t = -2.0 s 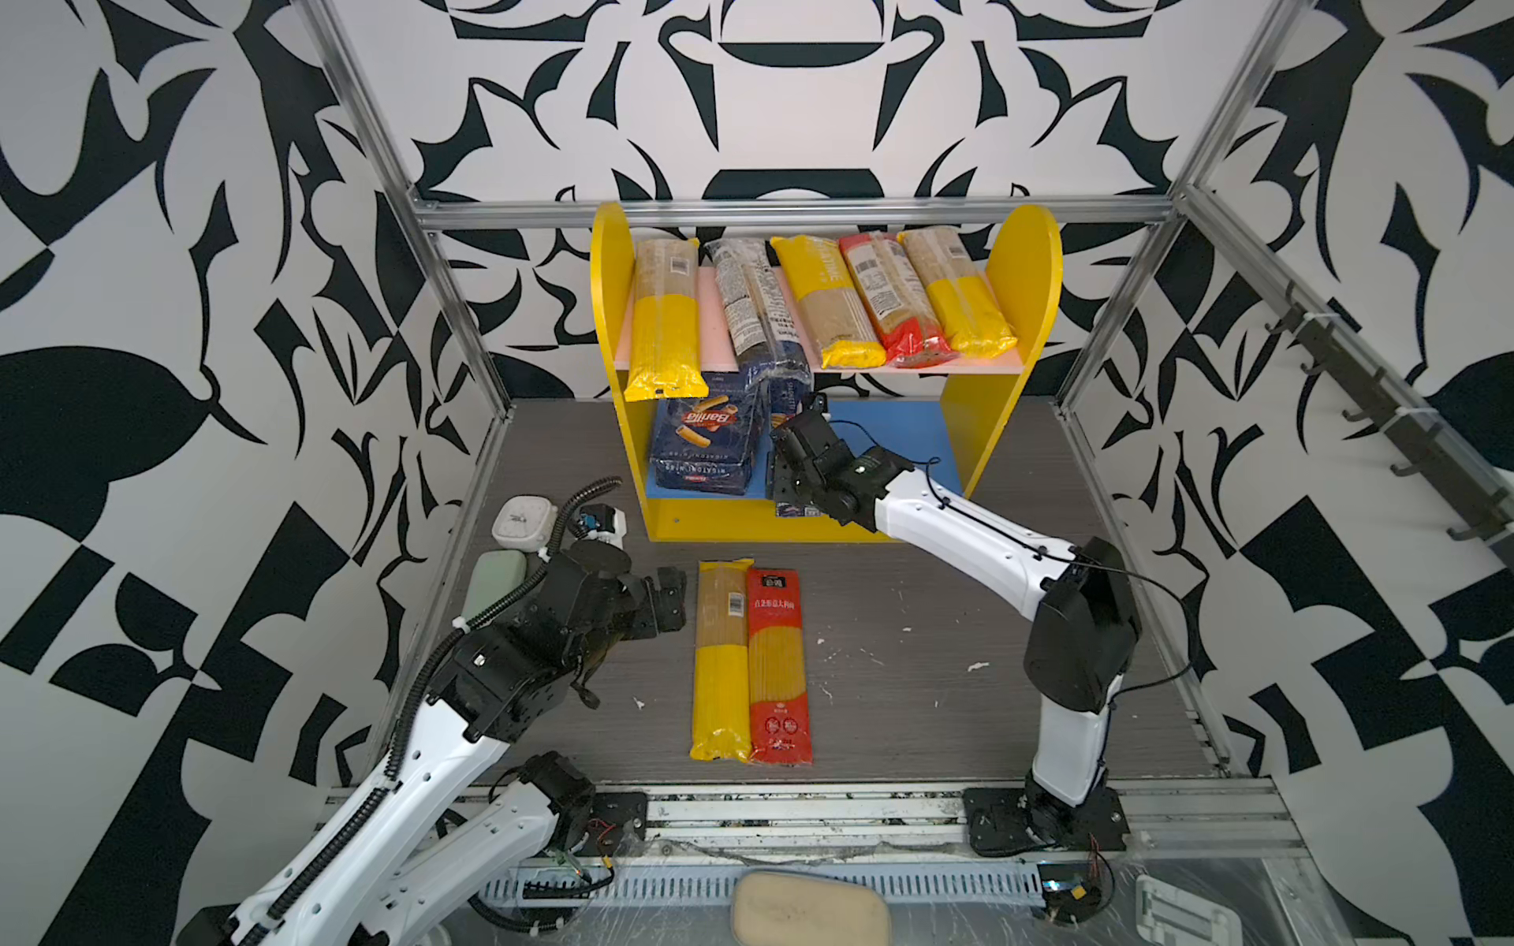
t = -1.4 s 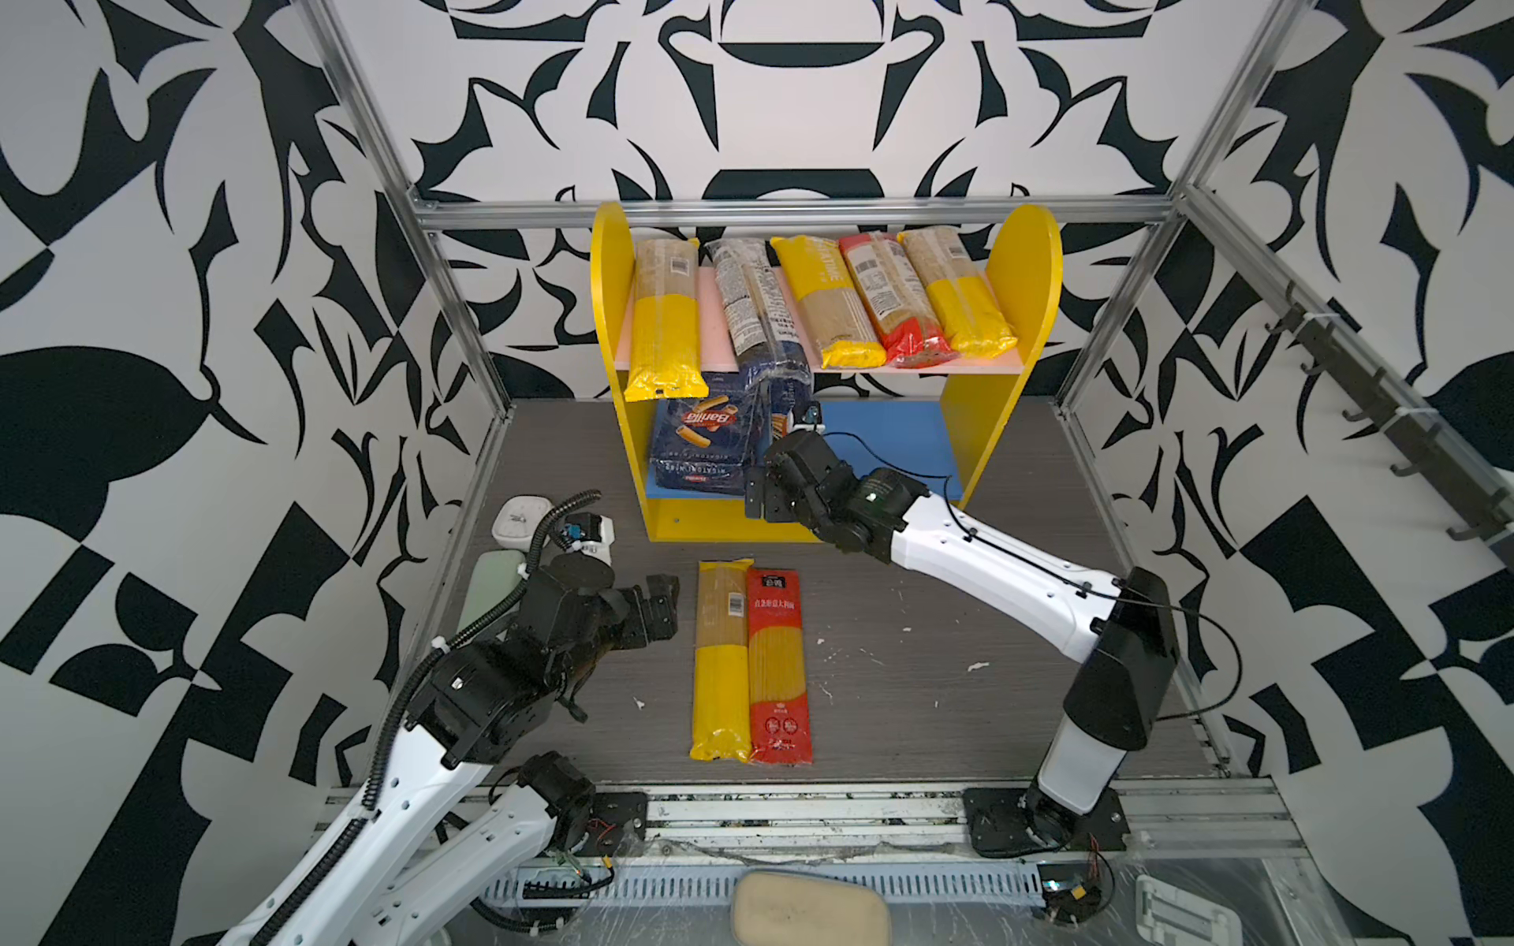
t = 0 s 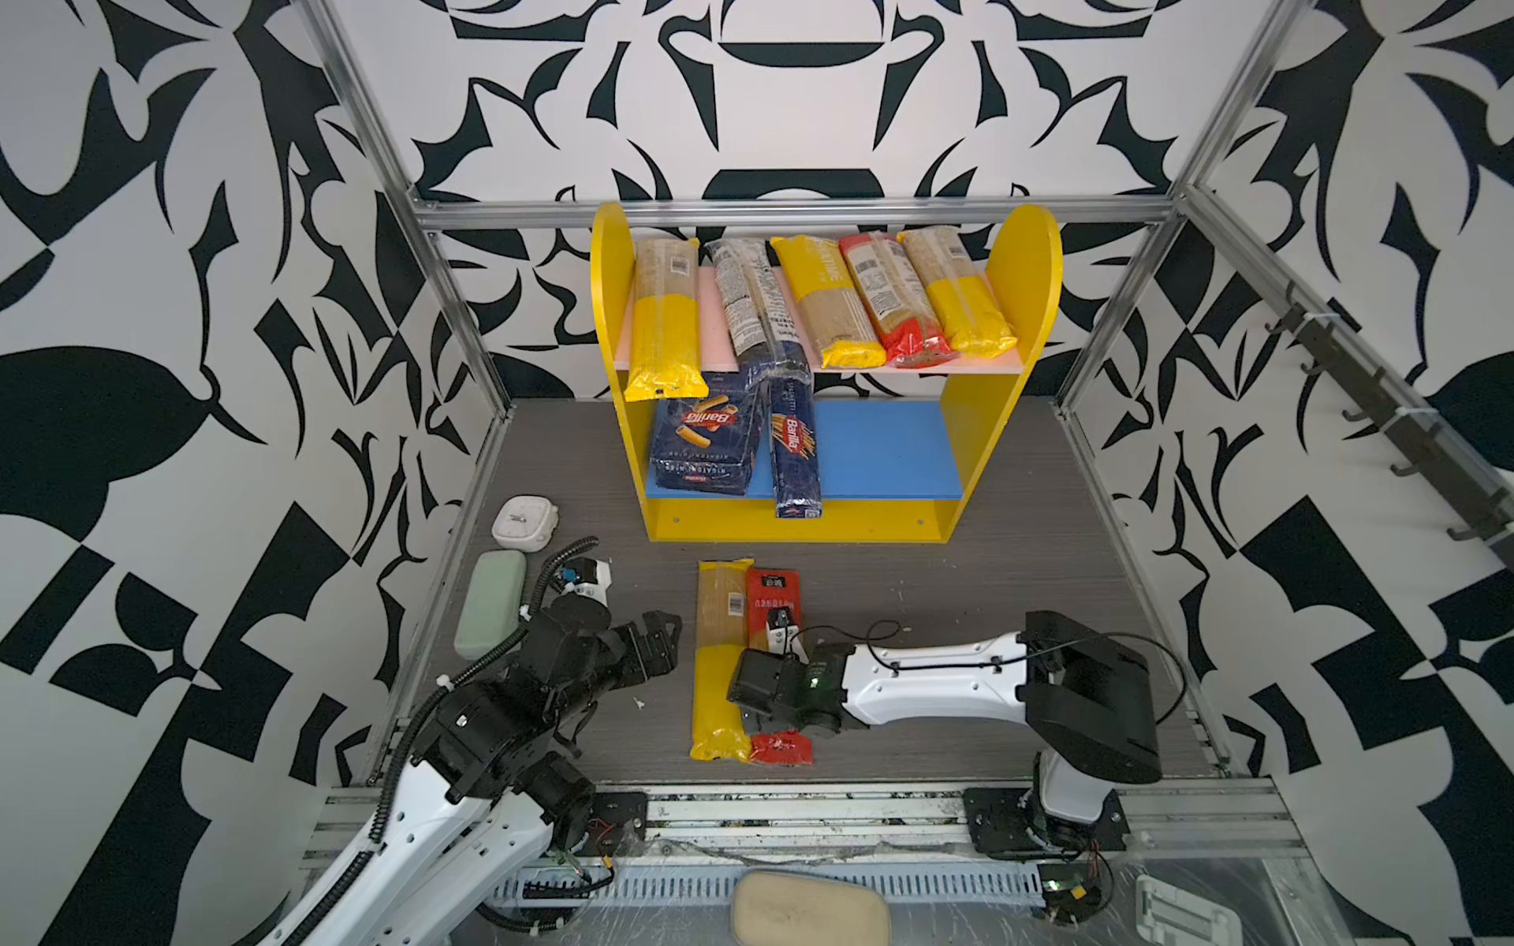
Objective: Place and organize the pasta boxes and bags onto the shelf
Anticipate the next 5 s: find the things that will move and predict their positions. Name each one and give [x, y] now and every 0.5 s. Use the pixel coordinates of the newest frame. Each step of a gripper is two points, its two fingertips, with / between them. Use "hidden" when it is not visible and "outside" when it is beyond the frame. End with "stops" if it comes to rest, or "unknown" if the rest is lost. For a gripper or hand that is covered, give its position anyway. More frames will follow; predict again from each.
red spaghetti bag: [776, 665] [781, 660] [840, 667] [889, 641] [923, 565] [895, 519] [868, 473] [854, 457] [842, 445] stops
robot's left gripper: [618, 636]/[680, 622] [619, 637]/[680, 622] [619, 636]/[681, 620] [625, 621]/[689, 605] [641, 594]/[705, 581] [646, 582]/[711, 572] [642, 580]/[707, 571] [637, 578]/[704, 571] [636, 578]/[703, 572] [620, 589]/[687, 582] [595, 613]/[662, 601]
robot's right gripper: [753, 701]/[816, 688] [772, 700]/[800, 696] [821, 710]/[836, 709] [899, 693]/[915, 692] [914, 606]/[930, 606] [882, 531]/[898, 529] [866, 507]/[881, 506] [846, 468]/[861, 468] [827, 446]/[873, 446] [825, 509]/[890, 508] [743, 654]/[808, 634]

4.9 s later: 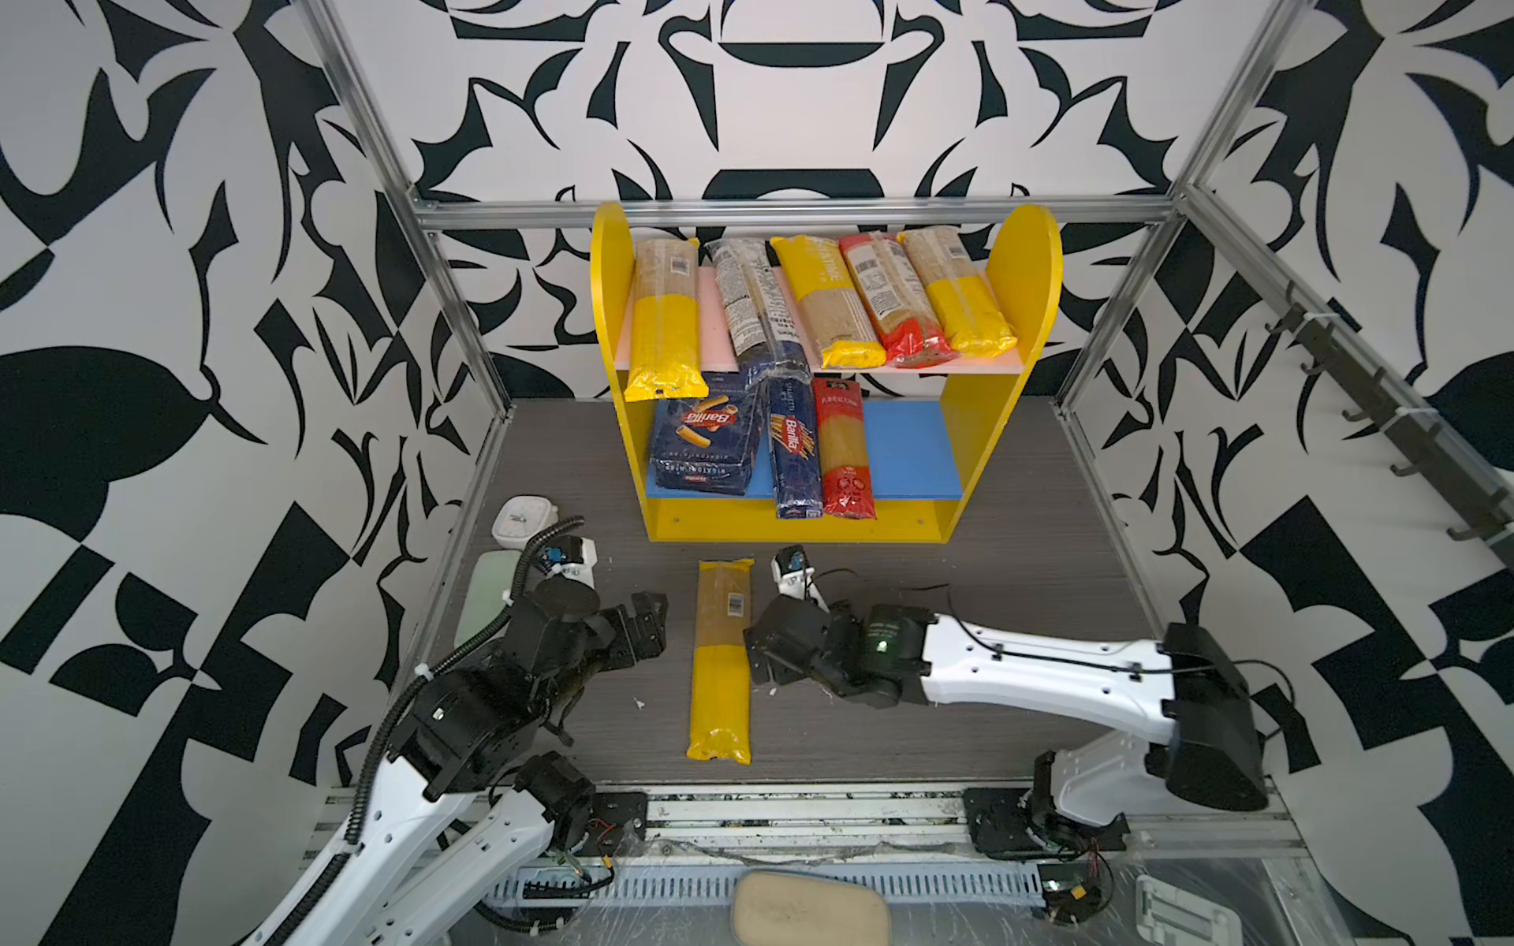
yellow spaghetti bag: [722, 660] [719, 657] [716, 655] [721, 657] [776, 665] [868, 644] [922, 600] [915, 538] [909, 476] [902, 448] [899, 449]
robot's left gripper: [598, 611]/[666, 600] [586, 622]/[653, 609] [581, 623]/[648, 610] [580, 624]/[647, 610] [583, 623]/[651, 610] [613, 607]/[680, 594] [647, 580]/[712, 568] [654, 561]/[719, 553] [651, 557]/[718, 551] stops
robot's right gripper: [753, 637]/[819, 618] [702, 689]/[765, 668] [693, 707]/[755, 688] [715, 696]/[725, 694] [776, 718]/[789, 715] [874, 685]/[886, 683] [936, 644]/[950, 643] [924, 554]/[938, 554] [907, 506]/[920, 506] [902, 480]/[915, 480] [880, 453]/[936, 456]

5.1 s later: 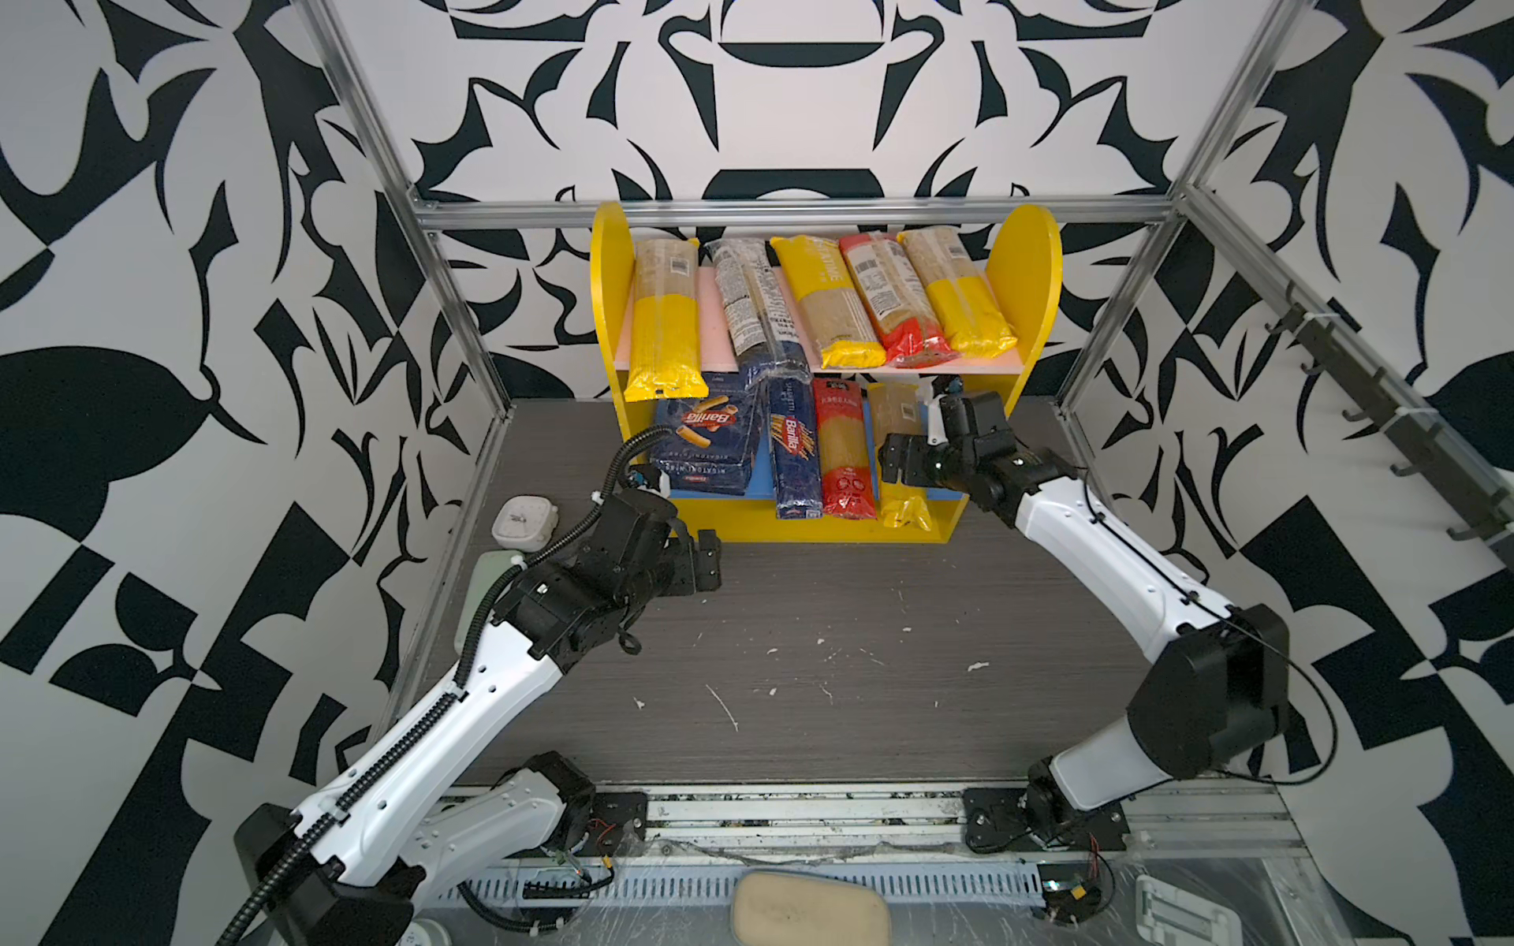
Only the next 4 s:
robot's left gripper: [651, 547]/[719, 545] [642, 558]/[710, 556] [609, 583]/[673, 572] [543, 564]/[609, 544] [521, 573]/[582, 552] [536, 559]/[595, 544] [539, 537]/[598, 524] stops
robot's right gripper: [881, 454]/[939, 458] [893, 517]/[951, 524] [942, 591]/[1008, 599] [971, 582]/[1042, 592] [988, 550]/[1057, 564] [982, 542]/[1046, 554] [960, 546]/[1021, 550] stops

